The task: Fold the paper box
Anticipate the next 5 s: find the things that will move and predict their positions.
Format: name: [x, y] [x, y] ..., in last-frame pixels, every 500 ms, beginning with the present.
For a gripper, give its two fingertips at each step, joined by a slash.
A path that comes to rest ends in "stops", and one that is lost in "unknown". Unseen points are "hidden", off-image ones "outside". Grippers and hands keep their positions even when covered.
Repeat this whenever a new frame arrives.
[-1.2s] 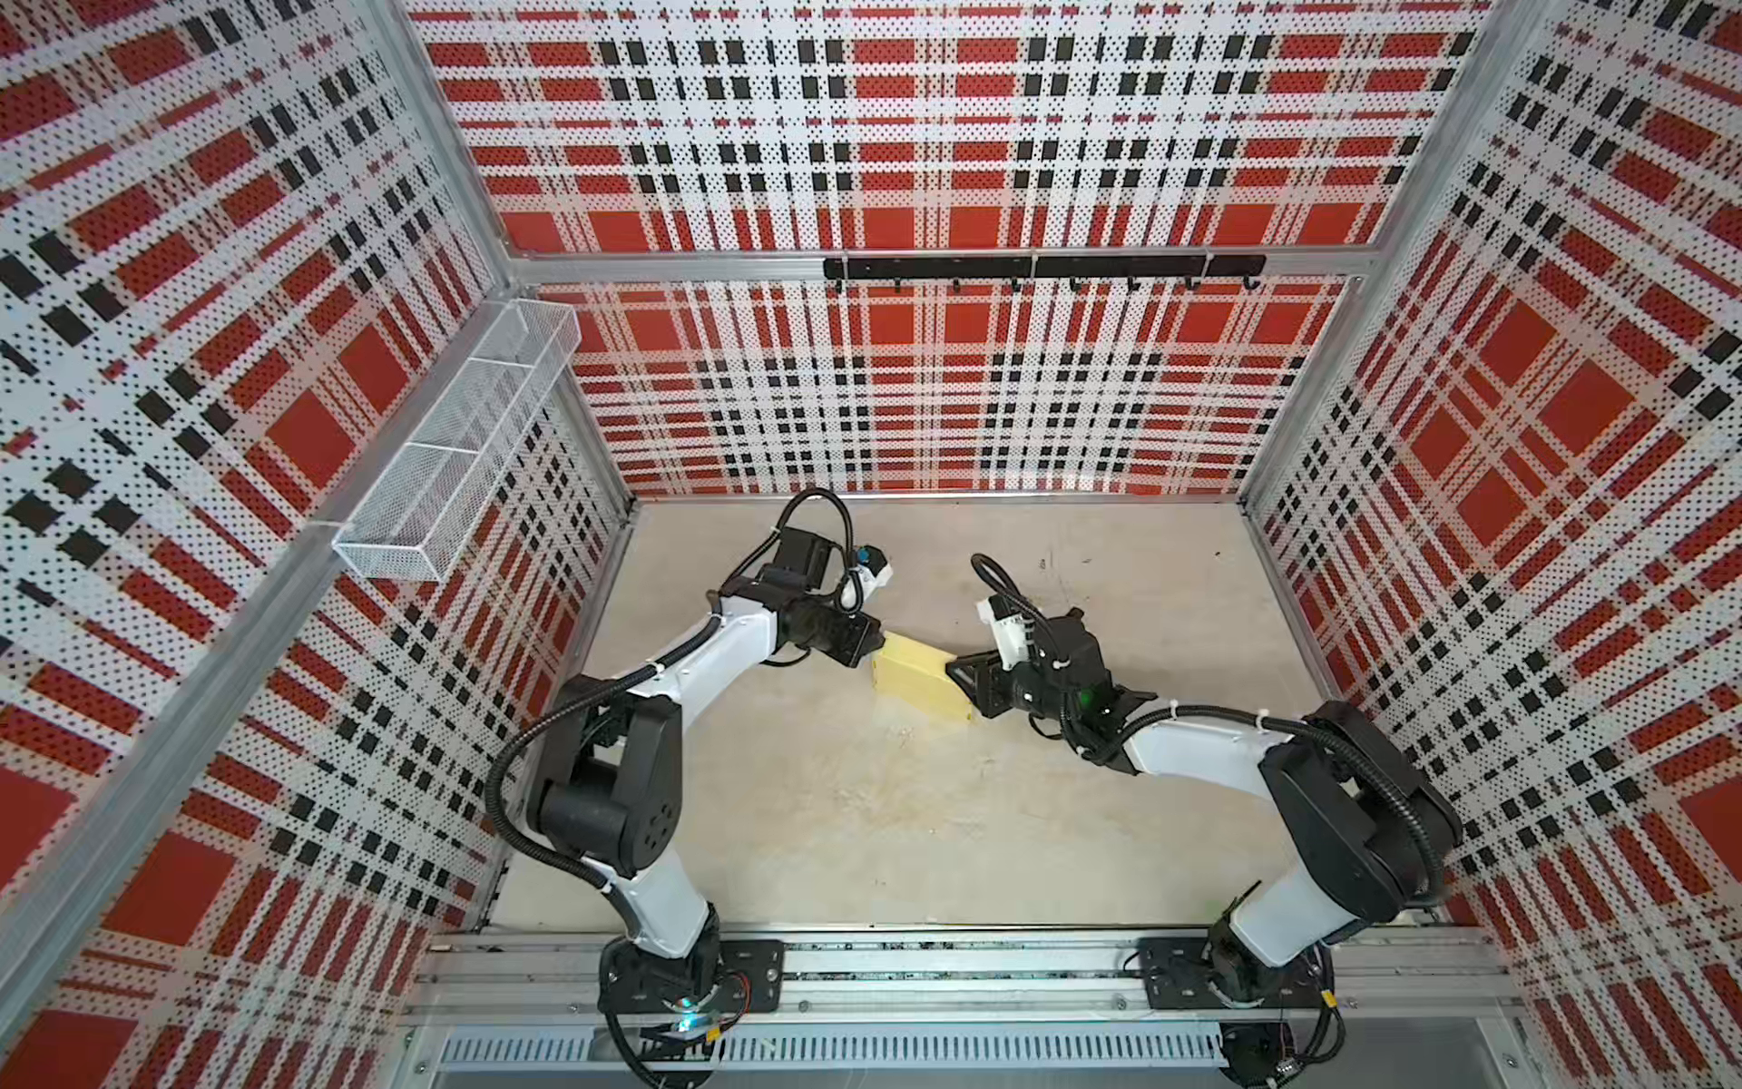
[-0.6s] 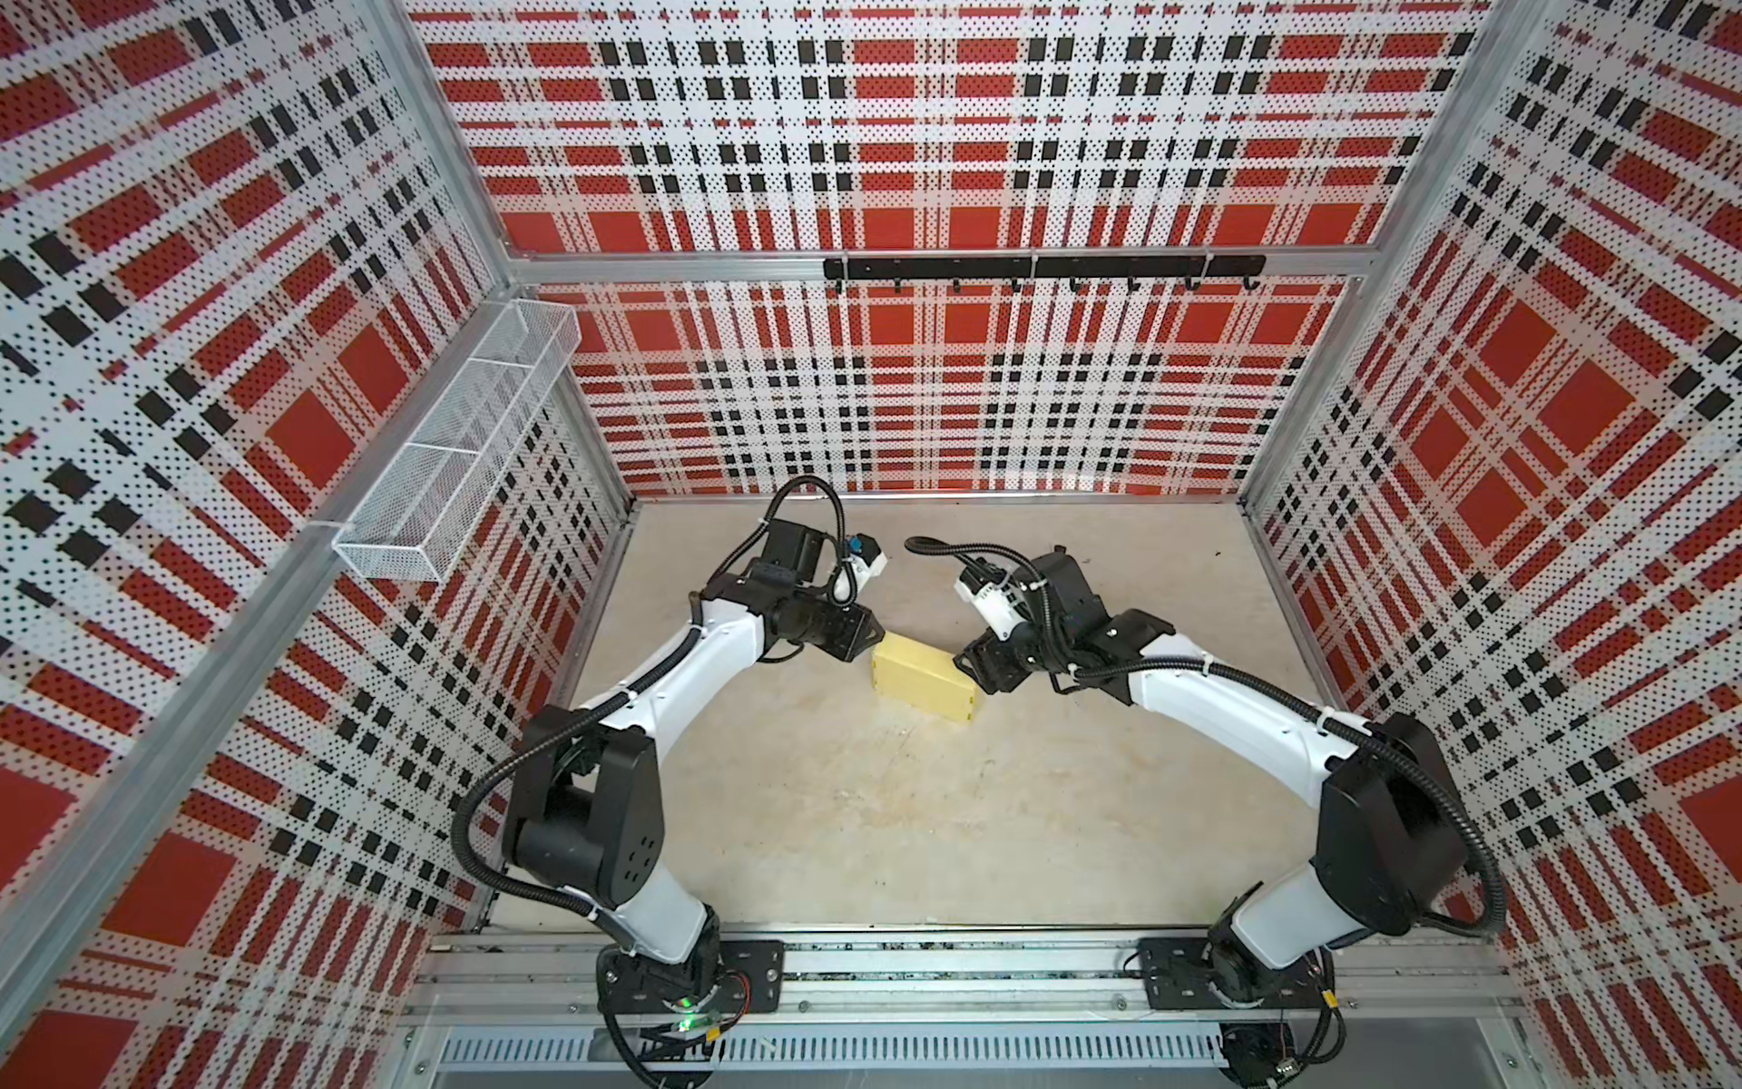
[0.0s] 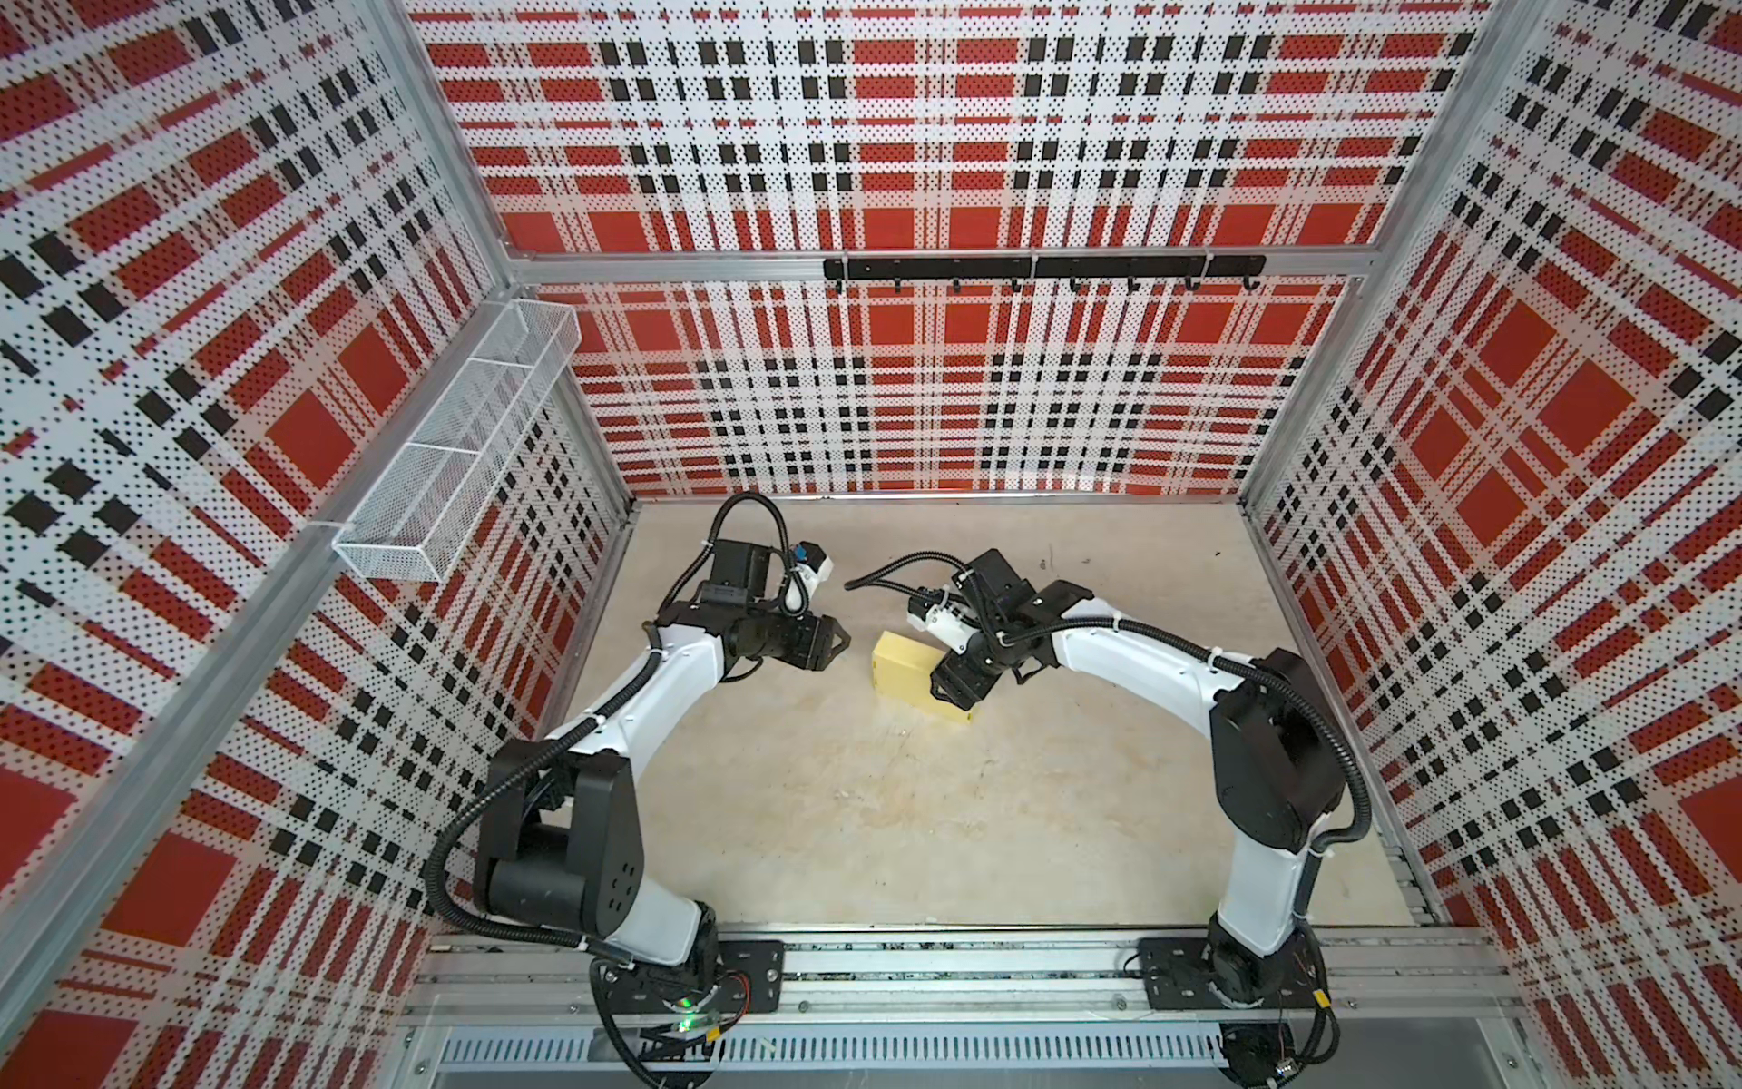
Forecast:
yellow paper box: [925, 675] [933, 669] [942, 661] [954, 677] stops
left gripper: [844, 651]/[849, 637] [825, 644]/[830, 633] [800, 641]/[804, 629] [788, 645]/[790, 634] [791, 647]/[794, 634] [788, 645]/[788, 631] [780, 641]/[777, 628] [781, 639]/[778, 625] [787, 638]/[782, 624] stops
right gripper: [934, 692]/[942, 683] [940, 679]/[948, 670] [958, 681]/[965, 666] [981, 717]/[986, 671] [991, 749]/[989, 667] [1017, 734]/[1040, 644] [1075, 694]/[1097, 638] [1119, 672]/[1117, 645] [1130, 659]/[1130, 634] stops

